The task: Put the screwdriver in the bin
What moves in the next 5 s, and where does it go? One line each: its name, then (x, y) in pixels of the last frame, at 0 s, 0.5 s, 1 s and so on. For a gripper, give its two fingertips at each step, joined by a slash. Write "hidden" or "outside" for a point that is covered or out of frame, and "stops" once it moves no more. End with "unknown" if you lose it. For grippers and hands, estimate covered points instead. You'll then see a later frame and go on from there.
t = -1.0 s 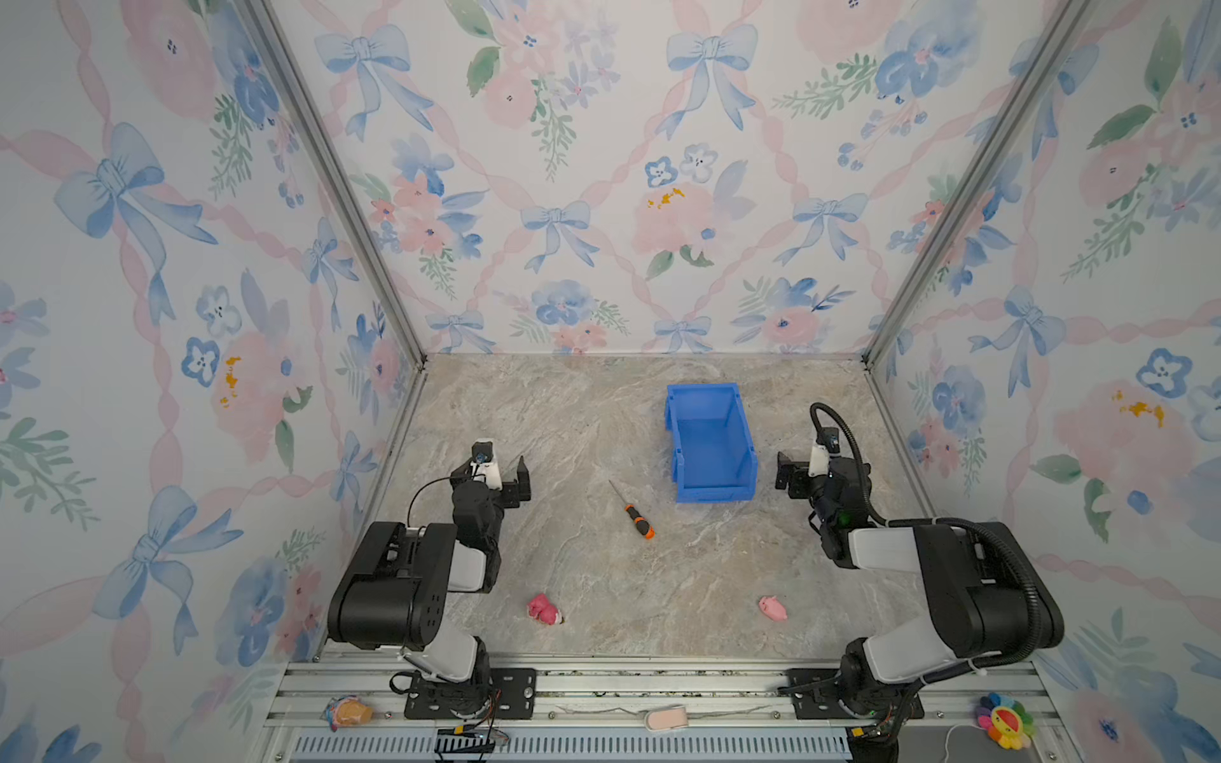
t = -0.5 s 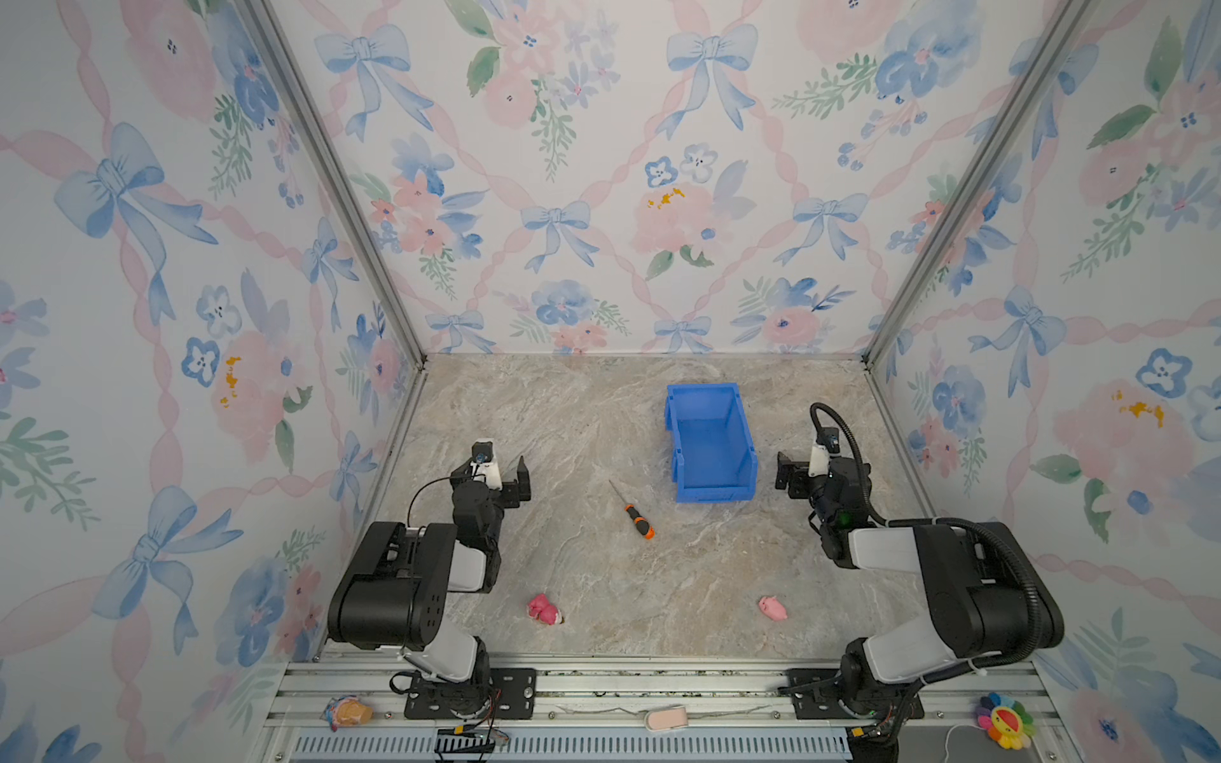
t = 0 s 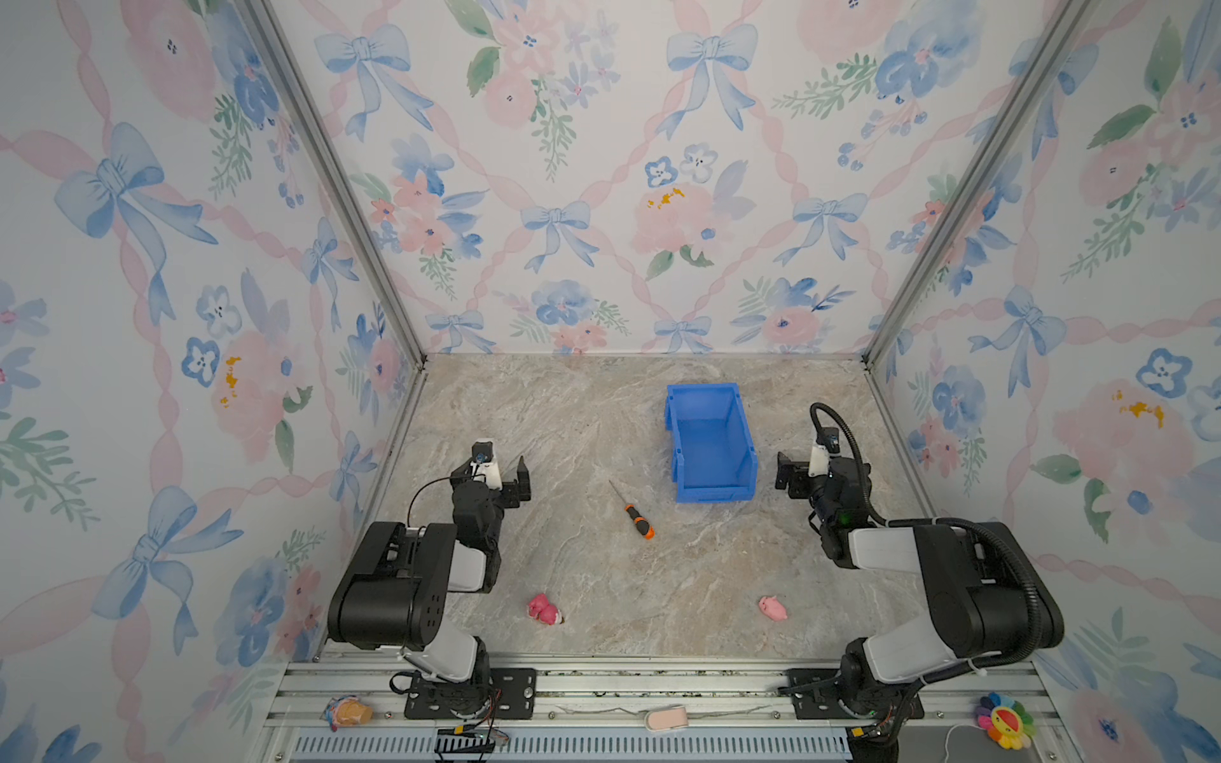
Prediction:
orange and black screwdriver: (635, 515) (635, 515) (635, 515) (635, 515) hidden (635, 515) (635, 515) (637, 517) (649, 495) (679, 458) hidden
left gripper: (523, 458)/(471, 460) (517, 456)/(465, 458) (511, 461)/(458, 465) (513, 466)/(461, 470) (528, 472)/(478, 472) (544, 477)/(496, 475) (545, 480)/(498, 477) (546, 481)/(498, 477) (546, 481)/(498, 477) (549, 477)/(501, 474) (555, 472)/(507, 470)
right gripper: (780, 454)/(830, 454) (782, 465)/(834, 465) (787, 474)/(840, 474) (759, 490)/(805, 484) (680, 519)/(708, 497) (620, 546)/(651, 517) (625, 541)/(655, 520) (633, 537)/(650, 525) (648, 517)/(661, 506) (683, 477)/(697, 467) (693, 463)/(707, 457)

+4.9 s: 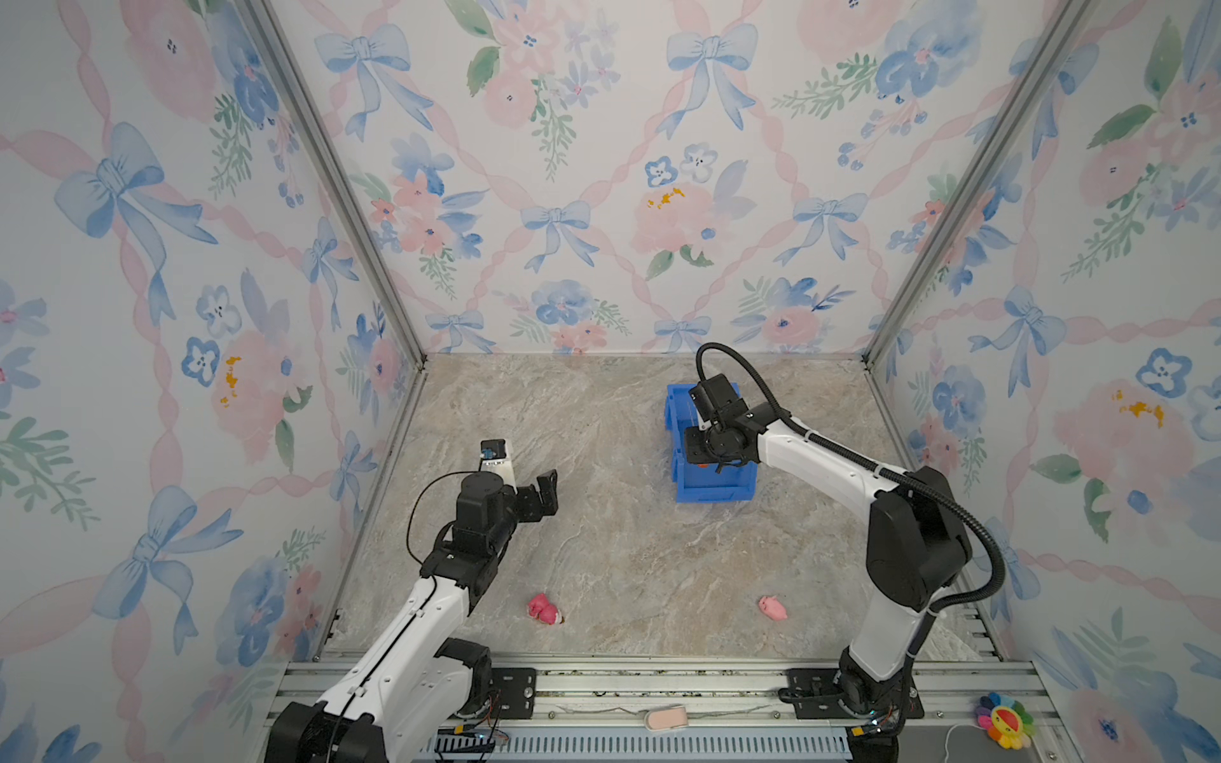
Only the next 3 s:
left gripper: (555, 471)/(507, 469) (555, 473)/(507, 471) (555, 473)/(507, 471) (539, 479)/(489, 480) (522, 485)/(471, 488) (519, 462)/(469, 466) (522, 457)/(471, 460)
right gripper: (693, 462)/(706, 456) (694, 469)/(710, 464) (687, 471)/(719, 464) (748, 491)/(788, 487) (808, 511)/(856, 510) (796, 491)/(846, 491) (785, 466)/(835, 466)

